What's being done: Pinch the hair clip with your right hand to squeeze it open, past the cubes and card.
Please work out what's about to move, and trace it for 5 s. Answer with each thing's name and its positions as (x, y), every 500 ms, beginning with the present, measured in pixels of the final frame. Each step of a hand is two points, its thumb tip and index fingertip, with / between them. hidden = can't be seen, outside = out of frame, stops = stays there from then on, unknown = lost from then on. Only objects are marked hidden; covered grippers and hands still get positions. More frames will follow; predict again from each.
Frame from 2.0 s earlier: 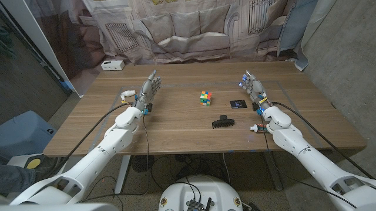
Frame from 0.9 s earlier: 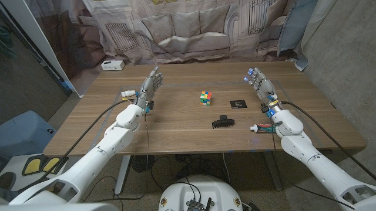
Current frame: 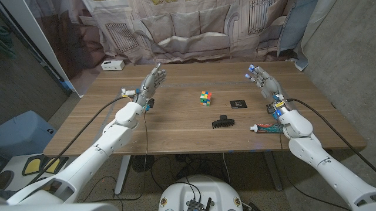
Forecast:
right robot hand: (257, 68)/(251, 66) (256, 71)/(251, 68) (255, 73)/(250, 70) (254, 77)/(250, 72) (254, 82)/(251, 76) (254, 87)/(250, 80) (253, 91)/(249, 83) (246, 96)/(245, 85) (239, 101)/(241, 86) (233, 106)/(237, 88) (229, 110)/(233, 89)

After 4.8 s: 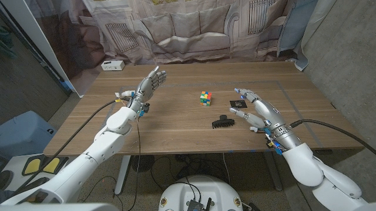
right robot hand: (230, 110)/(234, 89) (227, 111)/(232, 90) (225, 113)/(230, 91) (223, 114)/(226, 92) (221, 114)/(223, 92) (220, 114)/(221, 93) (222, 117)/(222, 96) (225, 119)/(222, 97) (225, 121)/(222, 100) (224, 123)/(221, 103) (224, 124)/(220, 105)

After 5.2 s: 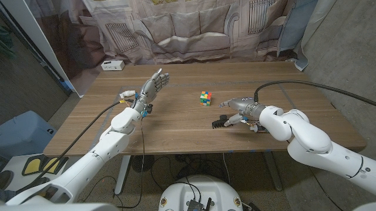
black claw hair clip: (223, 123) (223, 123) (223, 123) (223, 123) (223, 123) (223, 123) (223, 122) (223, 122) (223, 121) (224, 116) (225, 113)
right robot hand: (224, 125)/(220, 106) (224, 125)/(218, 108) (224, 125)/(217, 109) (223, 125)/(217, 111) (224, 125)/(218, 112) (225, 125)/(219, 114) (225, 125)/(220, 115) (225, 125)/(221, 115) (226, 123)/(221, 114) (227, 119)/(223, 110) (228, 115)/(224, 106)

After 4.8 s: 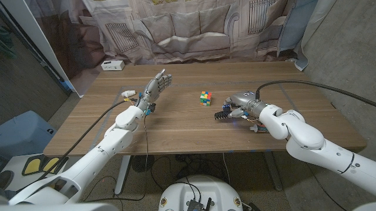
black claw hair clip: (225, 114) (225, 111) (224, 110) (224, 109) (225, 109) (226, 108) stops
right robot hand: (228, 116)/(224, 107) (228, 114)/(224, 105) (227, 113)/(224, 104) (226, 113)/(225, 103) (225, 112)/(226, 103) (225, 111)/(227, 102) stops

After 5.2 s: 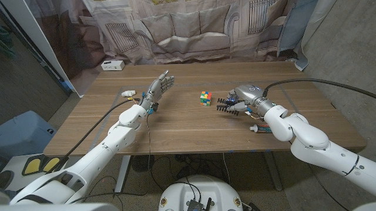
black claw hair clip: (229, 106) (229, 106) (229, 105) (229, 105) (229, 105) (229, 106) (229, 108) (229, 111) (227, 114) stops
right robot hand: (227, 109)/(229, 100) (227, 108)/(229, 99) (228, 108)/(229, 98) (228, 108)/(229, 98) (228, 109)/(229, 98) (228, 109)/(229, 99) (228, 111)/(229, 101) (227, 114)/(228, 104) (226, 116)/(227, 106) stops

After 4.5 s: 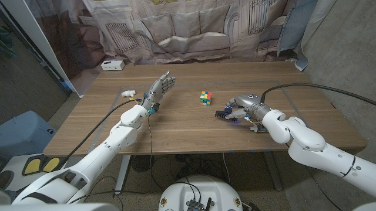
right robot hand: (226, 117)/(227, 107) (225, 118)/(227, 108) (225, 119)/(226, 109) (225, 120)/(226, 110) (225, 121)/(227, 110) (226, 121)/(227, 109) (226, 121)/(226, 108) (227, 121)/(225, 106) (227, 118)/(225, 103) (227, 114)/(226, 99) (227, 110)/(226, 94)

